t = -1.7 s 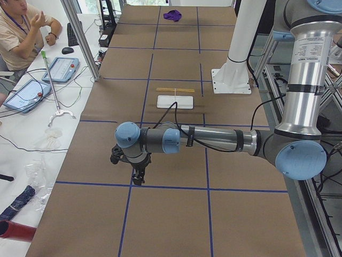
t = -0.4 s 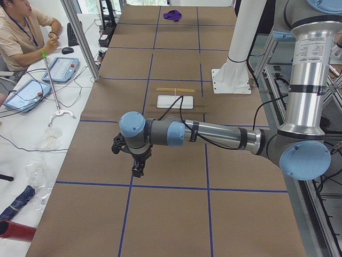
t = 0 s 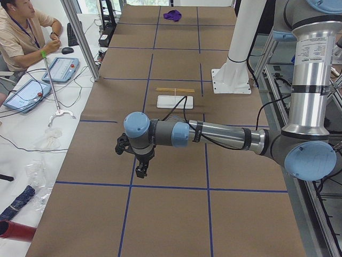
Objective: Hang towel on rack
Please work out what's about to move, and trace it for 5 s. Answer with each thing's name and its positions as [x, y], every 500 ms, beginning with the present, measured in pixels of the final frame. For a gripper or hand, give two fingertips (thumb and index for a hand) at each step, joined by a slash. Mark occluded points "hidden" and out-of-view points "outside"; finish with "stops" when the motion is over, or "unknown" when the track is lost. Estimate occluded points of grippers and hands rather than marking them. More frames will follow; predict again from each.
purple towel: [173, 16] [173, 16] [173, 16] [171, 15] [170, 14] [169, 23] [169, 37] [168, 51] [169, 57] [170, 61] [171, 65]
robot's left gripper: [145, 175]/[152, 157] [145, 175]/[152, 157] [144, 174]/[152, 156] [144, 172]/[152, 155] [142, 168]/[151, 151] [139, 153]/[148, 137] [143, 126]/[148, 110] [148, 91]/[146, 79] [162, 70]/[157, 59] [170, 66]/[164, 56] [175, 64]/[170, 56]
robot's right gripper: [172, 6]/[172, 2] [175, 11]/[175, 7] [175, 12]/[176, 8] [175, 11]/[175, 10] [171, 6]/[171, 5] [166, 5]/[166, 5] [162, 16]/[162, 16] [168, 32]/[168, 32] [174, 43]/[174, 43] [175, 46]/[175, 46] [175, 47]/[175, 47]

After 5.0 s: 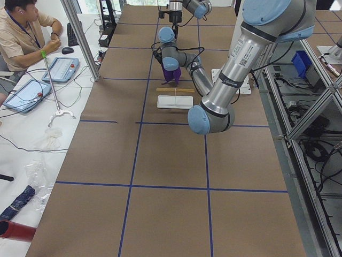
purple towel: [172, 65] [172, 65] [173, 65] [176, 71] [175, 80] [173, 88] [171, 97] stops
robot's left gripper: [176, 64]/[170, 56] [176, 62]/[172, 57] [175, 59]/[175, 59] [176, 63]/[176, 63] [175, 80]/[175, 80] [168, 99]/[168, 99] [167, 102]/[167, 101] [167, 104]/[165, 97] [158, 121]/[159, 108] [140, 155]/[147, 140] [136, 177]/[145, 160]
robot's right gripper: [175, 47]/[175, 47] [175, 46]/[175, 46] [175, 46]/[175, 46] [176, 39]/[177, 39] [173, 36]/[175, 35] [173, 36]/[175, 35] [173, 36]/[175, 35] [171, 34]/[173, 33] [167, 24]/[169, 21] [171, 11]/[170, 7] [173, 2]/outside

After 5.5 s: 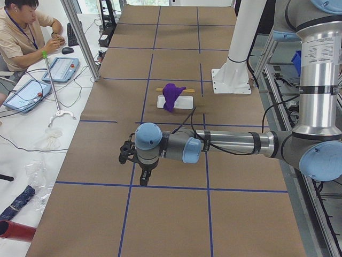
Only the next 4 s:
hand on the left: [58, 39]/[64, 39] [58, 39]/[64, 40] [58, 39]/[65, 40] [58, 39]/[63, 39] [56, 38]/[61, 38] [54, 37]/[58, 37] stops
hand on the right: [55, 36]/[61, 41] [55, 36]/[62, 41] [55, 36]/[63, 42] [54, 36]/[61, 41] [53, 36]/[58, 41] [51, 36]/[56, 40] stops
robot's left gripper: [146, 181]/[151, 163] [149, 182]/[153, 163] [149, 181]/[153, 162] [149, 181]/[153, 162] [148, 179]/[152, 160] [147, 178]/[152, 159] [147, 175]/[152, 156] stops

